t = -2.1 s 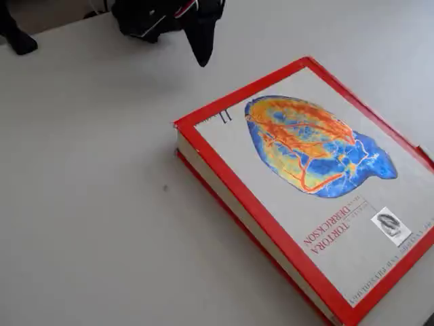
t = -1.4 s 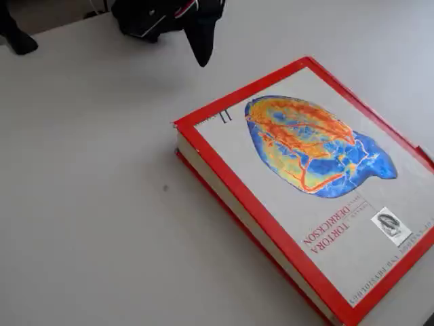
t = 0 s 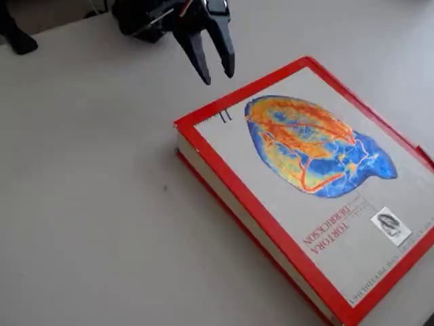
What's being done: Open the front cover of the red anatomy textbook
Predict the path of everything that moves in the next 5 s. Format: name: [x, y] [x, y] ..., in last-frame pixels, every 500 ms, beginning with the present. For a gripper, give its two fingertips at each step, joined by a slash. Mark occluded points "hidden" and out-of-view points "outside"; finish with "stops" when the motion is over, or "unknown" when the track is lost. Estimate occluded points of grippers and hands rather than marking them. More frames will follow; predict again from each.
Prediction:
red anatomy textbook front cover: [317, 179] [317, 179] [317, 179] [323, 169] [333, 151] [357, 107] [380, 63] [388, 58] [391, 63] [391, 69] [388, 75]
black robot gripper: [208, 84]/[230, 77] [204, 100]/[227, 97] [200, 115]/[223, 117] [206, 98]/[231, 99] [210, 84]/[238, 86] outside outside outside outside outside outside

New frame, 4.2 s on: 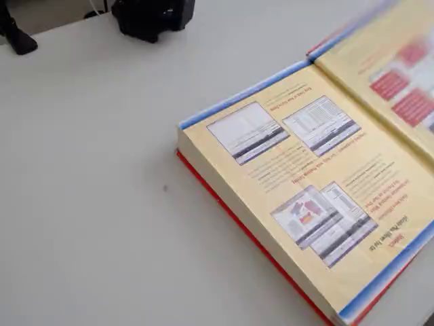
red anatomy textbook front cover: [392, 65] [390, 71] [387, 78] stops
black robot gripper: outside outside [207, 46]/[210, 45] [203, 54]/[206, 53] [196, 68]/[199, 67] stops

